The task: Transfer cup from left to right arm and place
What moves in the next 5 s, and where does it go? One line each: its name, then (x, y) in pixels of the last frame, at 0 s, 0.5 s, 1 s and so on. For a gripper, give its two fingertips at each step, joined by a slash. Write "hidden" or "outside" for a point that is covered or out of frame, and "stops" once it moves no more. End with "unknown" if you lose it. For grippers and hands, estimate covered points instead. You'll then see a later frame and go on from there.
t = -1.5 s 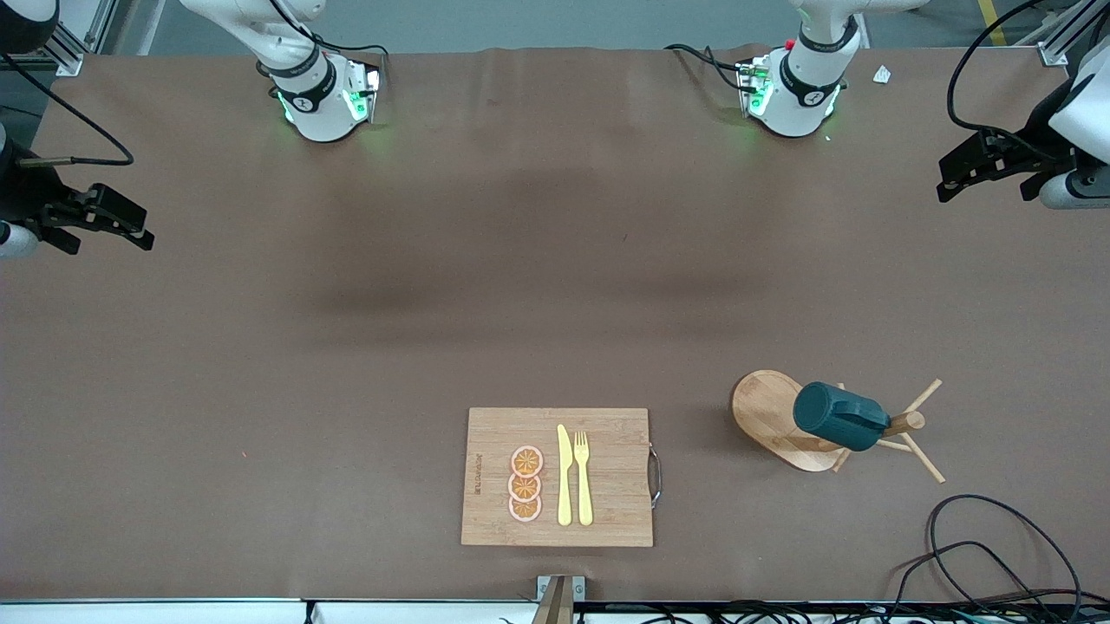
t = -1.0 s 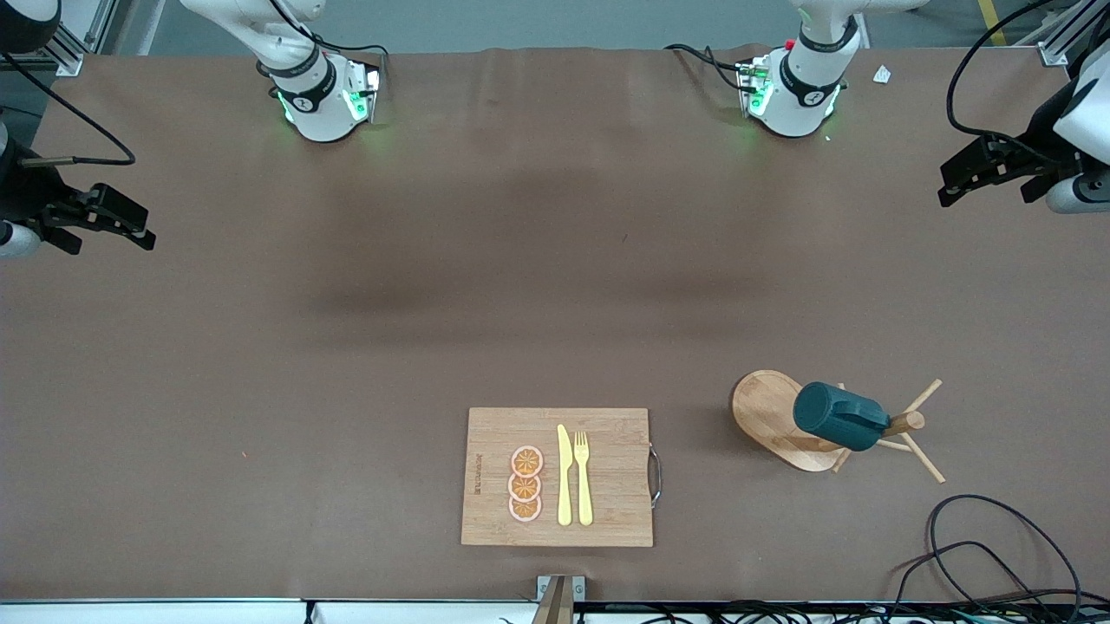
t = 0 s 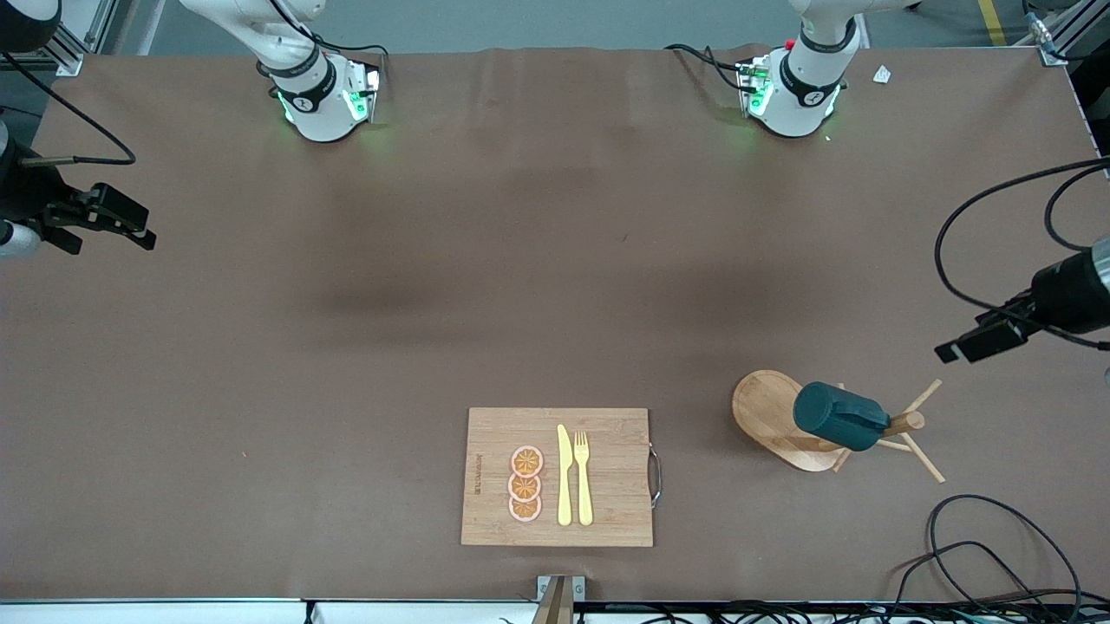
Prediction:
dark teal cup: (839, 416) (839, 416) (839, 416) (839, 416) (836, 417) (831, 417) (786, 404) (683, 378) (601, 366) (554, 355) (539, 347)
robot's left gripper: (944, 354)/(981, 325) (918, 415)/(931, 365) (873, 425)/(876, 369) (857, 439)/(853, 381) (843, 444)/(840, 388) (838, 441)/(835, 393) (797, 431)/(806, 385) (652, 382)/(682, 348) (570, 366)/(610, 346) (532, 357)/(573, 343) (514, 354)/(554, 345)

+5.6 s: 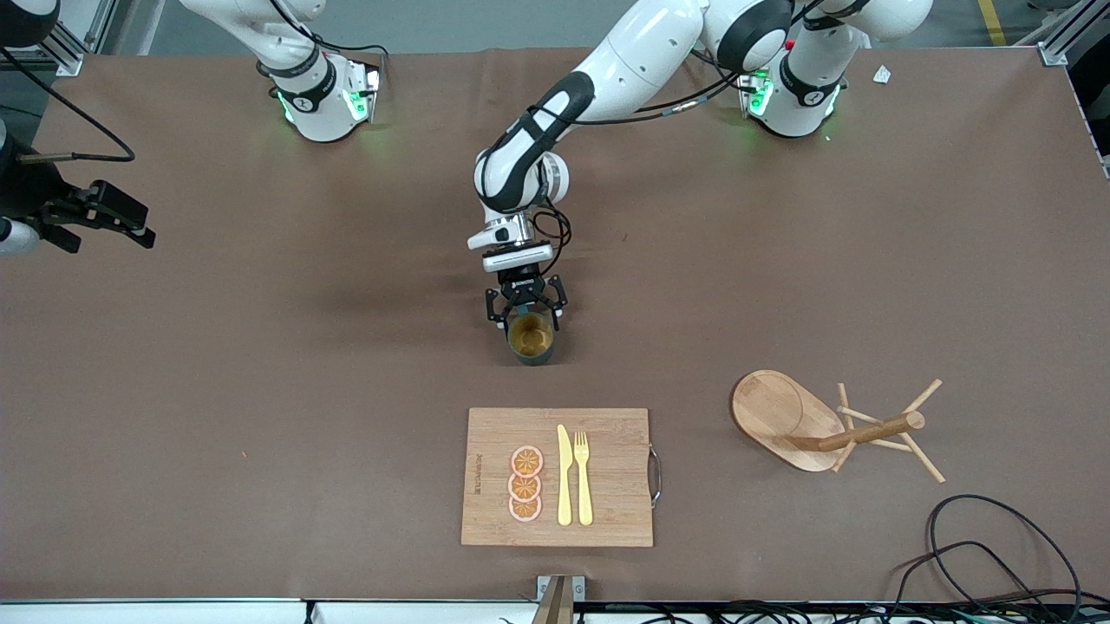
robot's left gripper: (511, 339)/(555, 329) (499, 291)/(542, 275) (503, 245)/(551, 220) (661, 269)/(721, 234) (892, 273)/(962, 246) (987, 243)/(1066, 230) (973, 224)/(1054, 217) (934, 220)/(1009, 214) (915, 220)/(989, 217) (921, 219)/(996, 215) (938, 217)/(1014, 211)
robot's right gripper: (82, 247)/(150, 242) (82, 246)/(150, 242) (98, 247)/(164, 243) (201, 233)/(262, 237) (292, 243)/(350, 247) (398, 284)/(452, 290) (437, 300)/(488, 309) (466, 306)/(514, 314) (476, 313)/(523, 322) (480, 314)/(526, 326) (489, 323)/(533, 337)

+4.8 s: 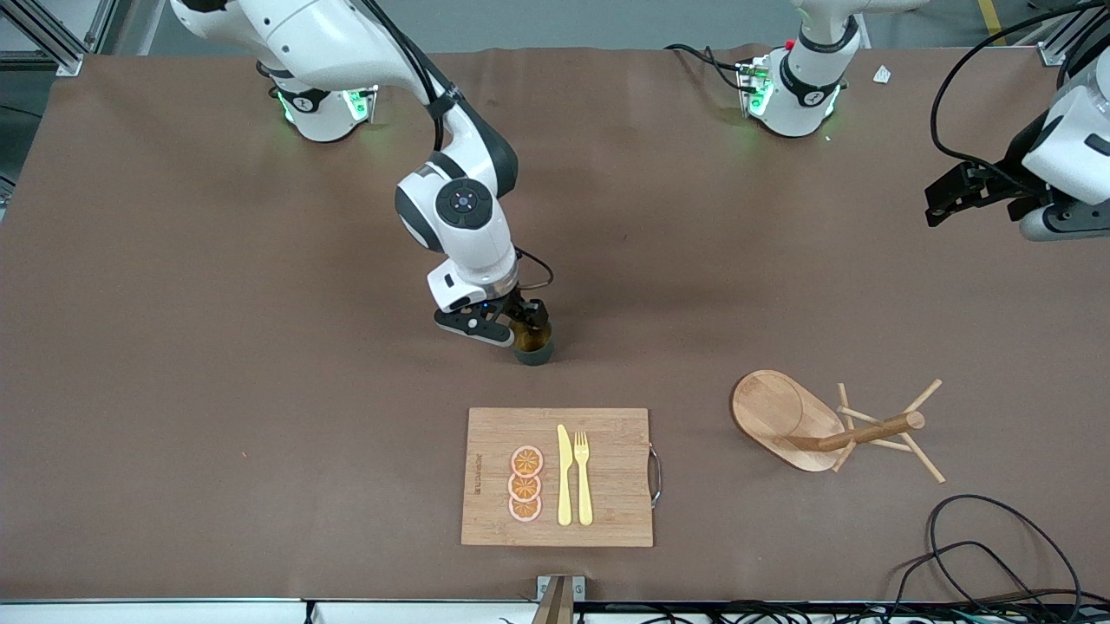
dark teal cup: (531, 338) (531, 338) (531, 338) (531, 338) (531, 339) (526, 341) (501, 341) (476, 340) (398, 346) (315, 315) (273, 298)
robot's left gripper: (932, 220)/(1007, 215) (953, 213)/(1028, 206) (954, 213)/(1030, 205) (952, 213)/(1028, 205) (953, 213)/(1028, 205) (952, 213)/(1028, 205) (952, 213)/(1027, 206) (952, 214)/(1027, 207) (945, 213)/(1021, 207) (934, 212)/(1010, 207) (933, 212)/(1009, 207)
robot's right gripper: (485, 316)/(530, 329) (490, 325)/(533, 340) (485, 329)/(526, 343) (490, 332)/(522, 343) (502, 333)/(517, 339) (510, 335)/(512, 335) (511, 335)/(513, 335) (463, 337)/(465, 337) (378, 352)/(380, 352) (278, 325)/(280, 324) (252, 313)/(254, 311)

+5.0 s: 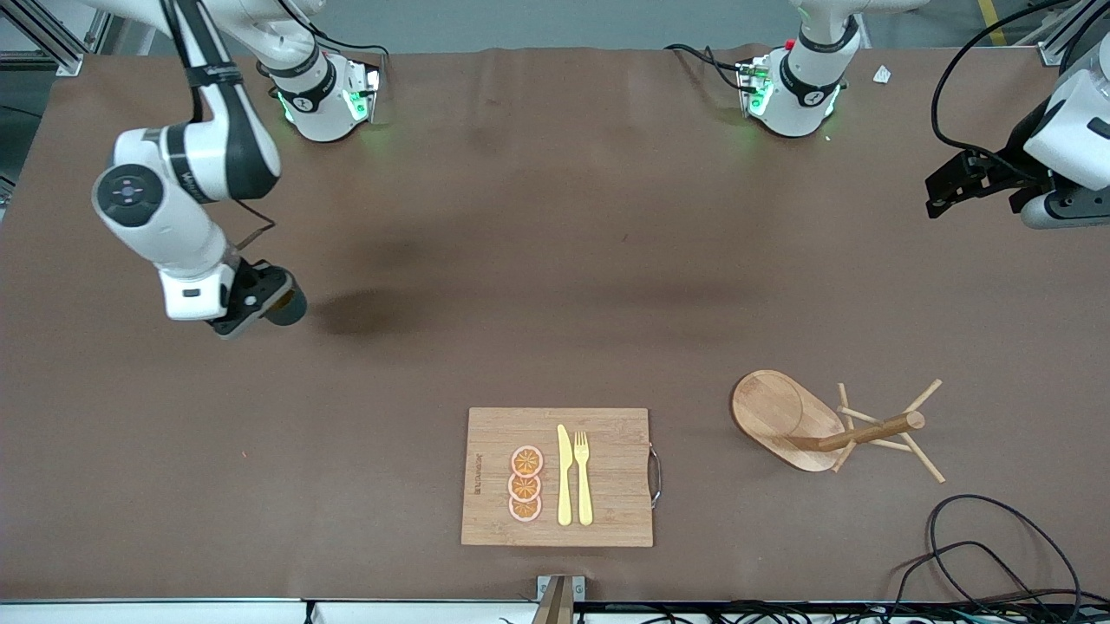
dark teal cup: (276, 298) (244, 300) (246, 310) (238, 311) (238, 317) stops
robot's right gripper: (258, 312)/(260, 311) (221, 316)/(223, 314) (232, 326)/(233, 324) (220, 328)/(221, 326) (219, 331)/(220, 330) (223, 334)/(224, 332) (214, 343)/(232, 323) (198, 349)/(230, 312) (150, 360)/(196, 333) (124, 330)/(179, 326) (58, 305)/(121, 307)

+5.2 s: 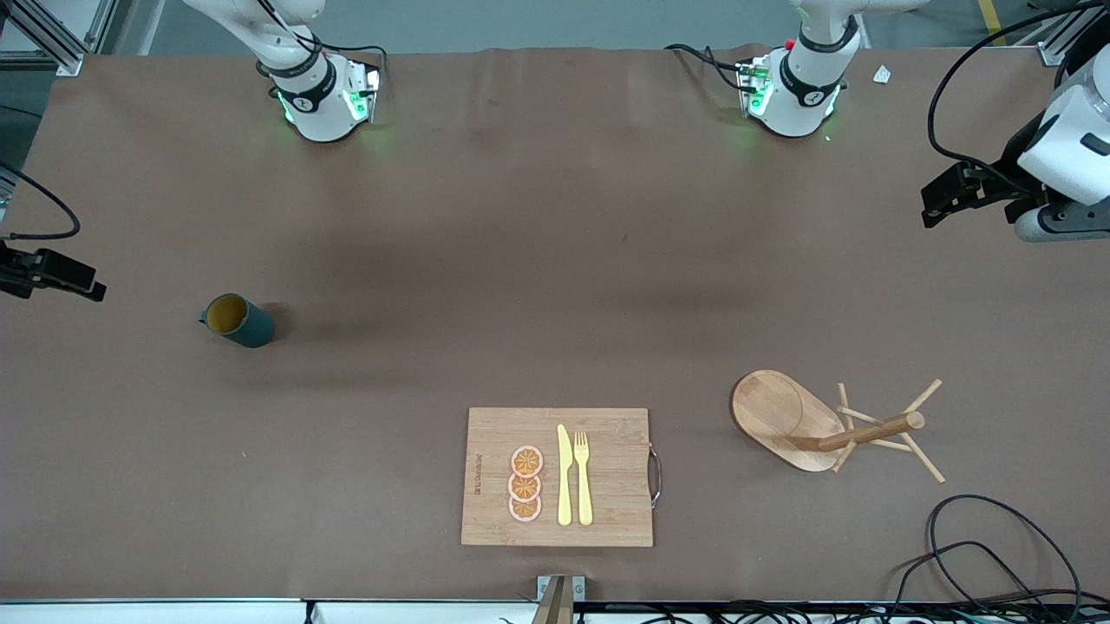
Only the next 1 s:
robot's right gripper: (34, 292)/(101, 294) (27, 264)/(99, 265) (33, 263)/(108, 262)

